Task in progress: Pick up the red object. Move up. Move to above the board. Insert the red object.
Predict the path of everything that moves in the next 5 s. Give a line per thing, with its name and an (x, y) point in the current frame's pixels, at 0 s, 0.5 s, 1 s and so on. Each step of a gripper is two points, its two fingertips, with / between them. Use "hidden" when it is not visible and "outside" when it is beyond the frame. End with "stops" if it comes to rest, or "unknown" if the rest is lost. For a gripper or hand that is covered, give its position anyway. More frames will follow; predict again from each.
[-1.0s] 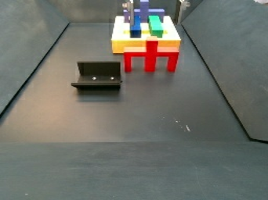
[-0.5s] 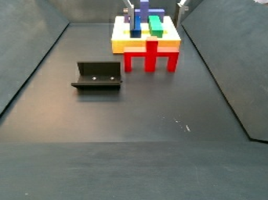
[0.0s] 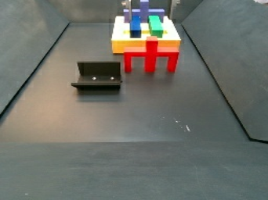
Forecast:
red three-legged block: (151, 55) (151, 55) (151, 55) (151, 55) (151, 55) (151, 55) (152, 53) (151, 53) (150, 48) (149, 43) (152, 18)
gripper: (131, 18)/(167, 17) (131, 18)/(164, 17) (135, 35)/(165, 34) (135, 45)/(164, 43) (137, 47)/(165, 45) (137, 47)/(166, 46) (145, 46)/(157, 45) (144, 45)/(157, 45) (143, 44)/(156, 43) (140, 40)/(154, 40) (144, 4)/(159, 4)

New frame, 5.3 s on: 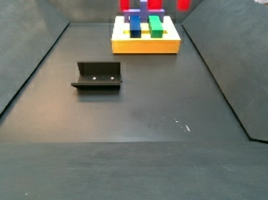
red three-legged block: (155, 0) (155, 0) hidden hidden hidden (147, 2) (146, 5) (146, 8) (146, 11) (146, 13) (146, 16)
gripper: outside outside outside outside outside outside outside outside (140, 4)/(151, 3) (140, 6)/(151, 6) (139, 9)/(150, 9)

